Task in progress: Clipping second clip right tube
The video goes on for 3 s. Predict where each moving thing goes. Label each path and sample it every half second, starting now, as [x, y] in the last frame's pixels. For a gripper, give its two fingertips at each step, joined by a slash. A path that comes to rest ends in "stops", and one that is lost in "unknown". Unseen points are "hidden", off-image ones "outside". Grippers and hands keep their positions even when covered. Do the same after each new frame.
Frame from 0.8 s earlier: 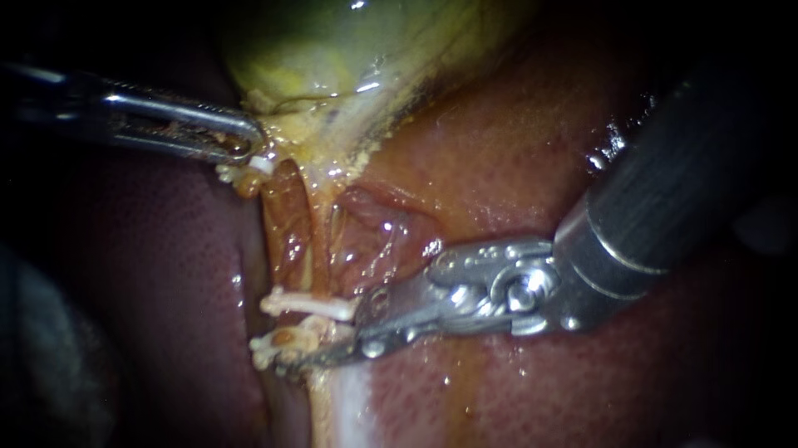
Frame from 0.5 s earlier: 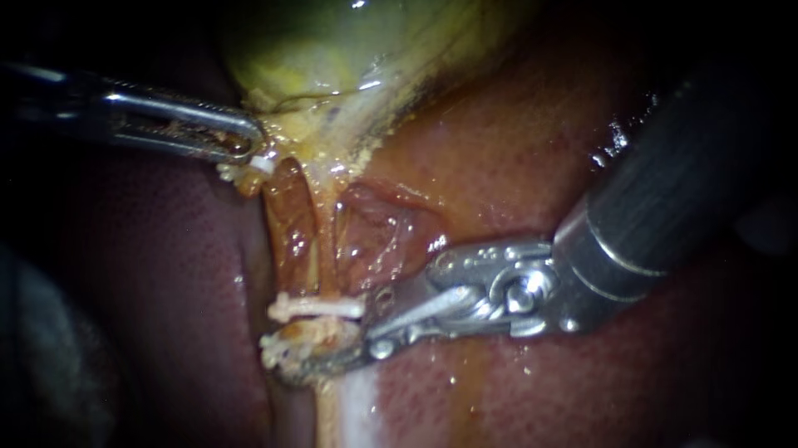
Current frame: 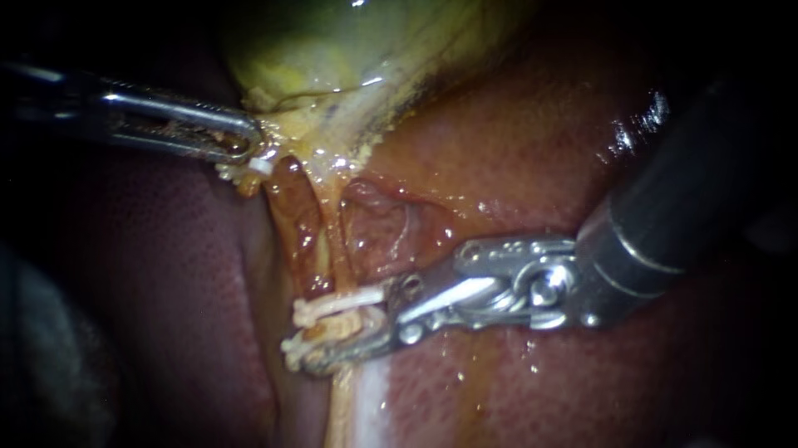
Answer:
white surgical clip: [349, 327] [381, 287] [367, 284] [338, 295] [317, 312] [307, 327] [301, 326]
white surgical clip: [338, 301] [344, 299] [337, 303] [326, 310] [314, 322] [302, 336] [297, 340]
thin pinkish tissue tube: [342, 311] [351, 309] [347, 309] [339, 310] [328, 311] [316, 314] [312, 315]
right gripper: [304, 370]/[317, 317] [330, 329]/[343, 268] [313, 325]/[326, 263] [281, 333]/[293, 275] [256, 353]/[266, 294] [244, 363]/[251, 316] [238, 350]/[243, 324]

